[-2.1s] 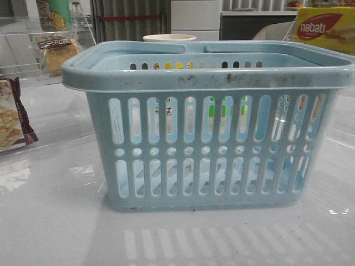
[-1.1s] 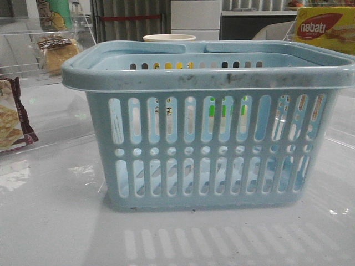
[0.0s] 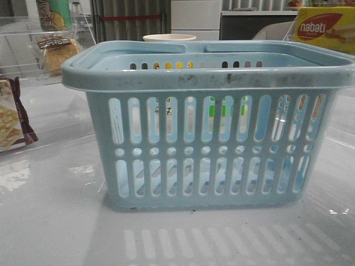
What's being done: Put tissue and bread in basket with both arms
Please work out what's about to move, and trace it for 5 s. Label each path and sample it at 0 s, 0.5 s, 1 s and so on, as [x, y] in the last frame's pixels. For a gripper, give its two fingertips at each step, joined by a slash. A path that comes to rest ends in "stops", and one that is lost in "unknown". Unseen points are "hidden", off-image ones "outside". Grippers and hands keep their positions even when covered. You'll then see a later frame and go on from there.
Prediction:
black and white tissue pack: hidden hidden hidden hidden hidden hidden hidden hidden [256, 90] [263, 161] [264, 168]

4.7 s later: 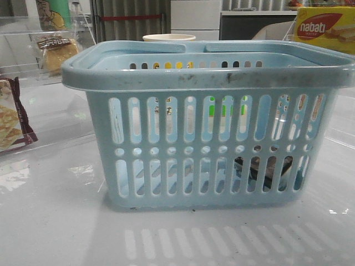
bread in clear wrapper: [58, 54] [58, 54] [58, 54] [58, 54] [58, 54] [59, 53] [52, 21] hidden hidden [198, 69] [183, 141]
left gripper: outside outside outside outside [66, 57]/[30, 53] [59, 57]/[39, 53] outside outside outside [193, 61]/[169, 55] [179, 6]/[144, 0]

